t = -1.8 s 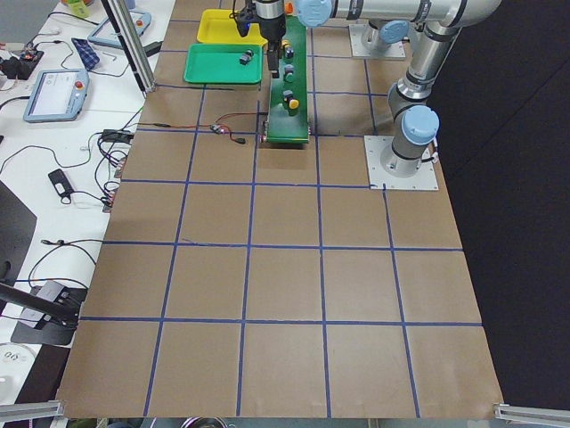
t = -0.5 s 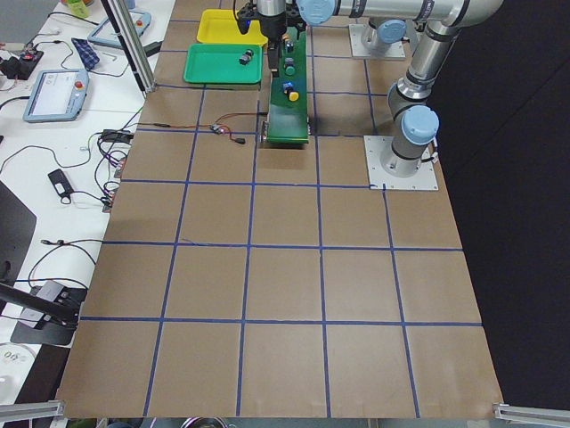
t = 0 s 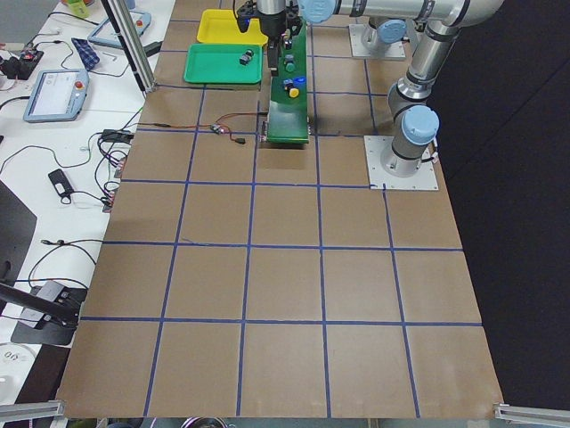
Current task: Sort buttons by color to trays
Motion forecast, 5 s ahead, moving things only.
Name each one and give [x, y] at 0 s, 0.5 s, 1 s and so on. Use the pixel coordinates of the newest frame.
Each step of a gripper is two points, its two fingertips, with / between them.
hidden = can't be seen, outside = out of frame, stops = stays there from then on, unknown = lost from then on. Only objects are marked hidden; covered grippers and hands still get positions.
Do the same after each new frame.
yellow push button: [287, 40] [271, 34] [255, 28] [244, 26] [245, 34] stops
green push button: [289, 62] [289, 60] [289, 57] [289, 55] [289, 53] [289, 50] [289, 48] [289, 45] [287, 39] [285, 34] [264, 52]
yellow push button: [291, 88] [291, 85] [291, 82] [291, 80] [291, 77] [291, 74] [291, 72] [291, 69] [291, 67] [291, 64] [291, 61]
robot's right gripper: [291, 46]/[278, 45] [282, 42]/[276, 41] [260, 33]/[254, 32] [253, 31]/[244, 29] [259, 27]/[242, 23] [286, 27]/[267, 25] [299, 36]/[280, 34] [302, 43]/[283, 43] [300, 48]/[287, 48] [288, 42]/[279, 41] [255, 43]/[246, 42]

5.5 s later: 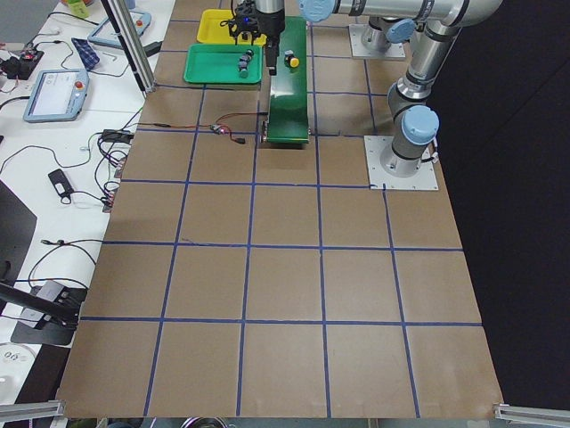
yellow push button: [291, 59] [291, 57] [291, 54] [291, 52] [291, 49] [291, 47] [290, 45] [289, 42] [288, 40] hidden hidden
robot's right gripper: [252, 48]/[238, 47] [259, 42]/[239, 41] [276, 28]/[257, 27] [294, 28]/[275, 27] [298, 32]/[280, 31] [299, 37]/[281, 38] [299, 41]/[281, 42] [298, 43]/[284, 44] [287, 40]/[279, 40] [256, 28]/[247, 27] [247, 22]/[239, 20]

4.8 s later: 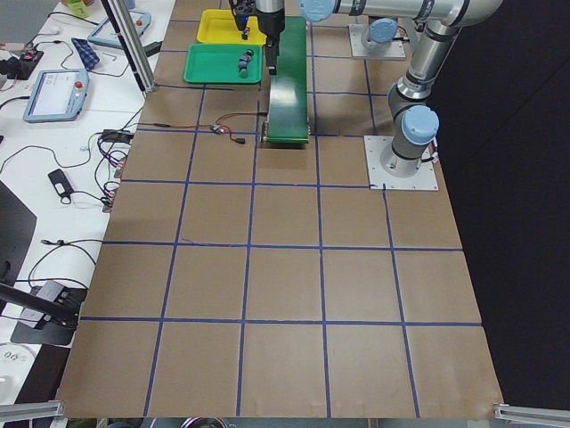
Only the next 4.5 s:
robot's right gripper: [248, 22]/[240, 21] [251, 21]/[238, 19] [269, 13]/[250, 11] [288, 17]/[268, 13] [288, 9]/[272, 1] outside outside stops

